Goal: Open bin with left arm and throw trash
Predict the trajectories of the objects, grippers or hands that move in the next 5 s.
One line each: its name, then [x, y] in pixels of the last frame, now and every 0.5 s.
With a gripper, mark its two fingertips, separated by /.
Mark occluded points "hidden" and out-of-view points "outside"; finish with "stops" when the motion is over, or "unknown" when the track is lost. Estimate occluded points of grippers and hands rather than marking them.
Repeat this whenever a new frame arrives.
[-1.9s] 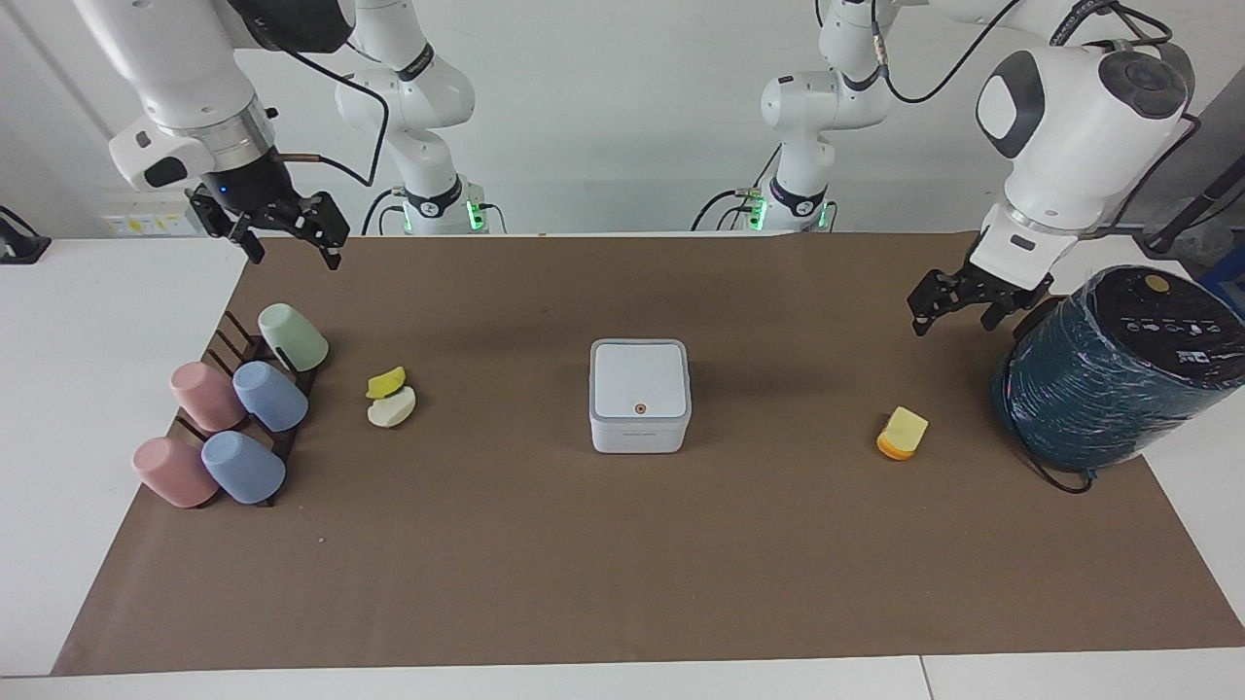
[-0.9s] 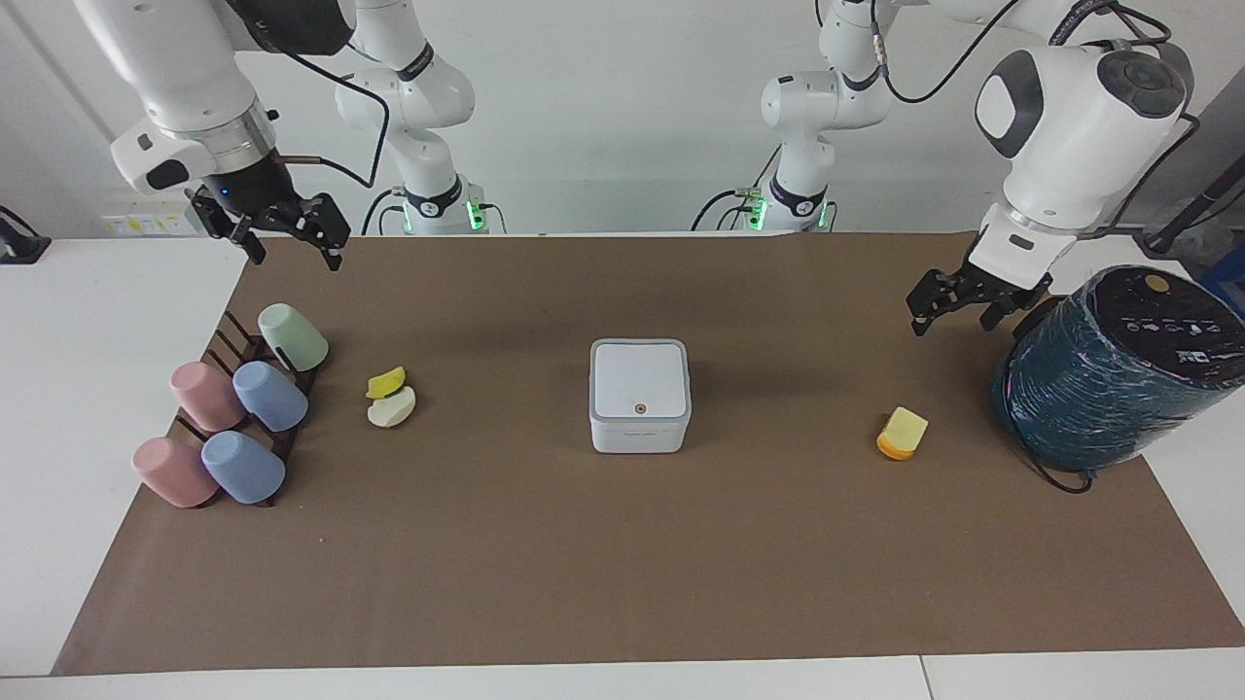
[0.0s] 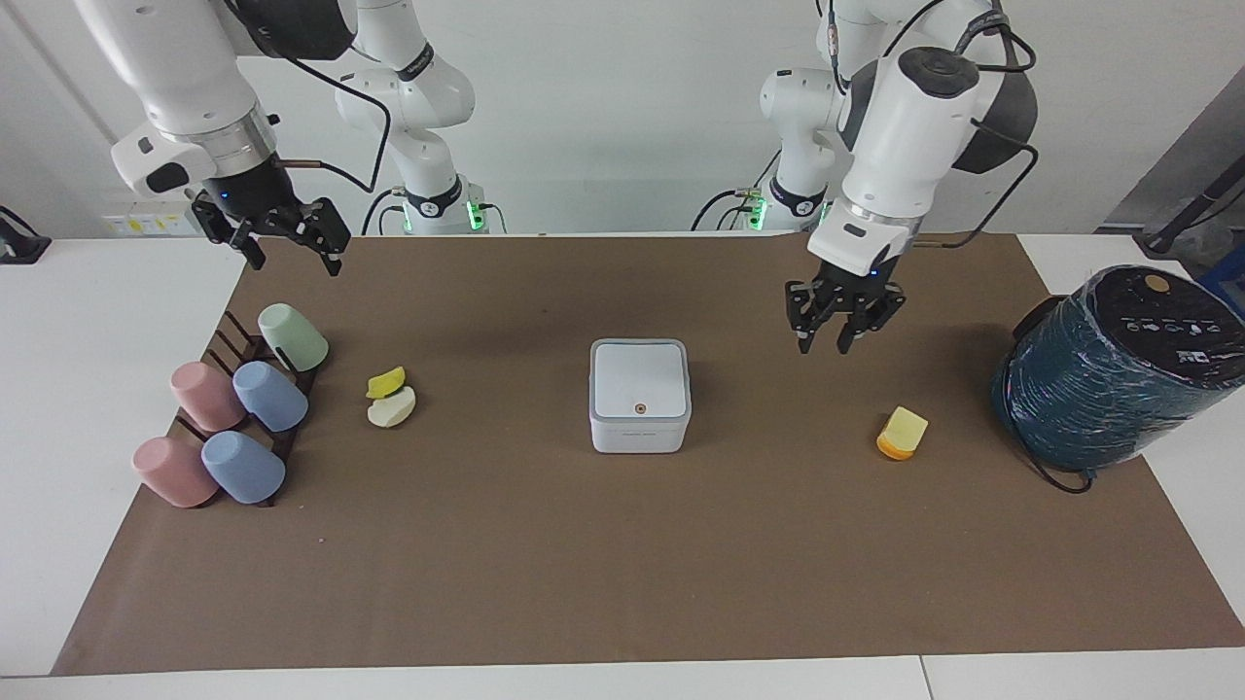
pale cream food scrap: [393, 408] [393, 408] [393, 408] [393, 408] [393, 408] [393, 408] [393, 408] [393, 407] [403, 405] [483, 399] [581, 387]
bright yellow food scrap: [387, 383] [387, 383] [387, 383] [387, 383] [387, 383] [387, 383] hidden hidden [424, 447] [416, 462] [414, 465]
robot's left gripper: [806, 349]/[847, 349] [697, 365]/[713, 365] [658, 382]/[670, 383] [637, 401]/[648, 401] [635, 402]/[646, 403] [679, 397]/[691, 396] [737, 407]/[751, 405] [829, 413]/[871, 405] [875, 409]/[928, 403] [889, 413]/[942, 411] [876, 431]/[926, 428]
robot's right gripper: [262, 264]/[334, 269] [280, 306]/[348, 310] [312, 387]/[376, 375] [355, 430]/[411, 409] [365, 433]/[417, 409] [370, 431]/[420, 407] [380, 427]/[416, 410] [393, 420]/[403, 415] [396, 417]/[407, 415] [468, 413]/[478, 412] [577, 393]/[586, 392]

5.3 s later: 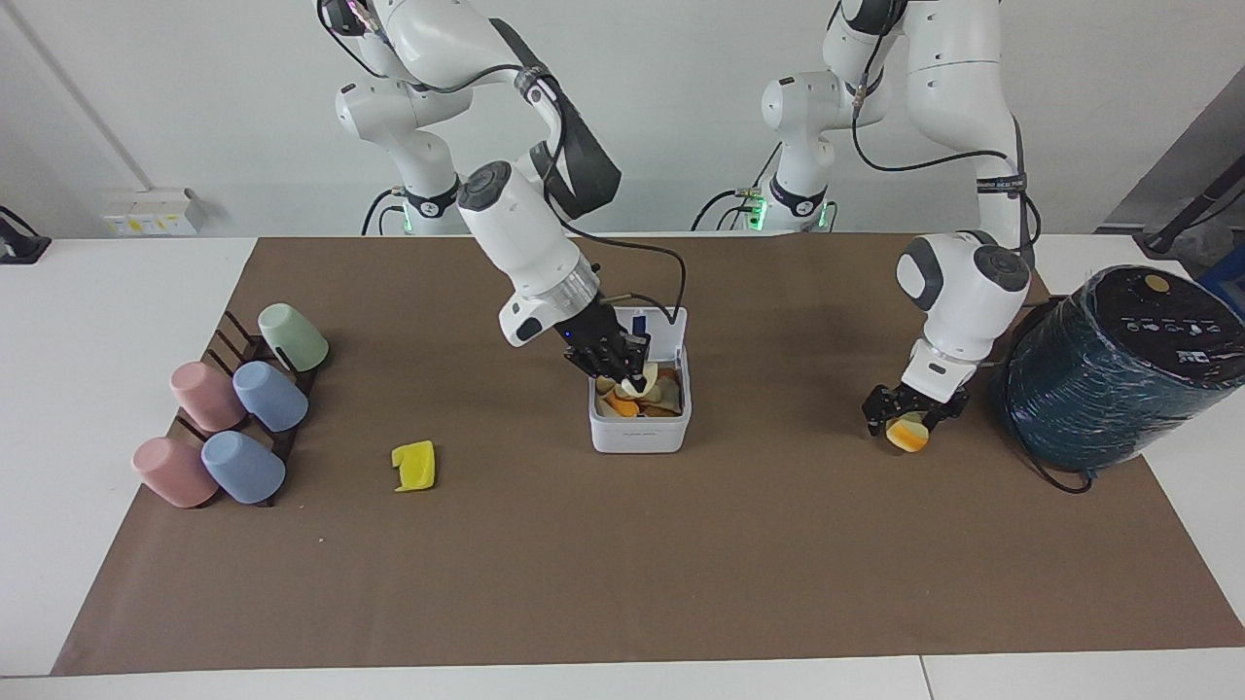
bright yellow food scrap: [414, 465] [414, 465] [414, 465] [414, 465] [414, 465] [414, 467] [412, 467] [417, 440] [450, 409] [496, 397] [622, 387]
yellow fruit chunk with orange rind: [906, 432] [917, 424] [923, 429] [893, 428] [812, 415] [759, 402] [731, 391] [669, 371] [655, 393] stops
robot's left gripper: [874, 432]/[923, 429] [881, 431]/[918, 429] [900, 437]/[907, 437] [887, 435]/[892, 435] [796, 425]/[801, 424] [736, 413]/[742, 412] [705, 401]/[710, 400] [639, 378]/[667, 373] [623, 372]/[675, 364] [711, 392]/[759, 377] [849, 381]/[901, 373]
robot's right gripper: [631, 389]/[639, 389] [628, 393]/[655, 394] [578, 393]/[631, 391] [397, 430]/[458, 421] [383, 460]/[439, 441] [393, 472]/[440, 453] [416, 466]/[421, 464] [430, 430]/[432, 430] [457, 399]/[459, 399] [511, 388]/[513, 388] [638, 378]/[641, 378]

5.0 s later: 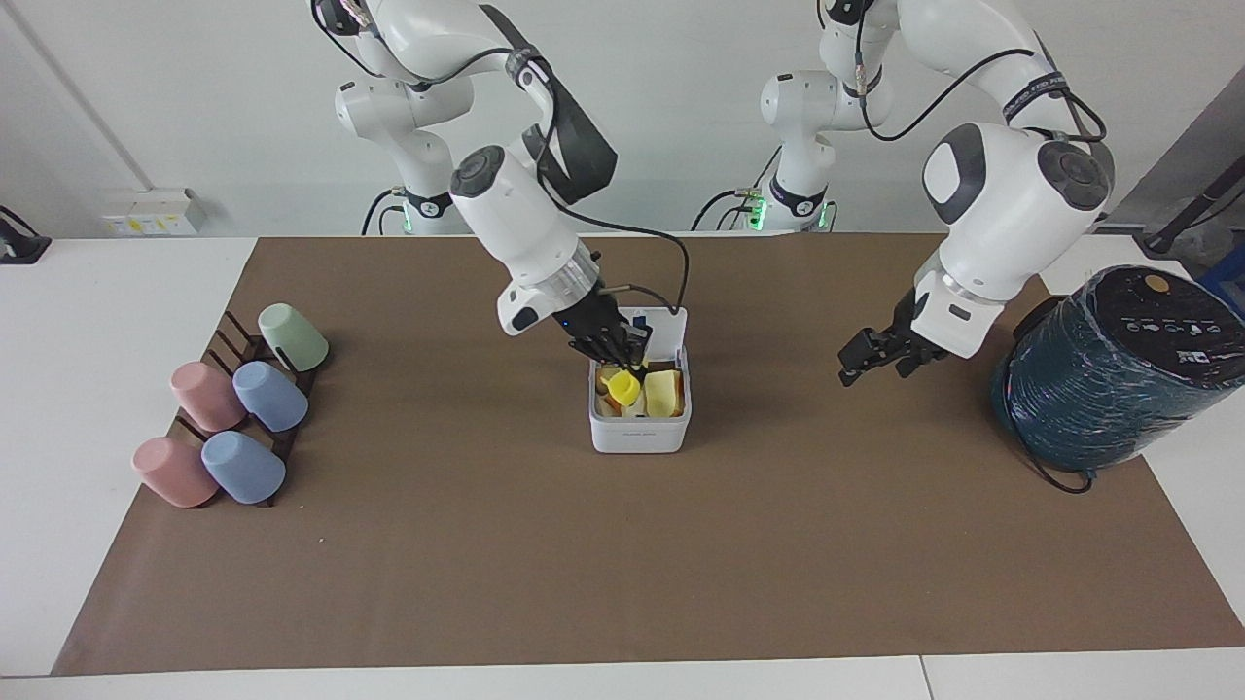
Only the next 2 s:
robot's left gripper: [849, 381]/[901, 373] [905, 366]/[969, 365] [913, 349]/[978, 350] [927, 329]/[994, 332] [932, 317]/[1000, 320]
robot's right gripper: [638, 378]/[641, 378] [641, 382]/[658, 383] [619, 375]/[669, 379] [494, 387]/[554, 392] [336, 347]/[405, 353]

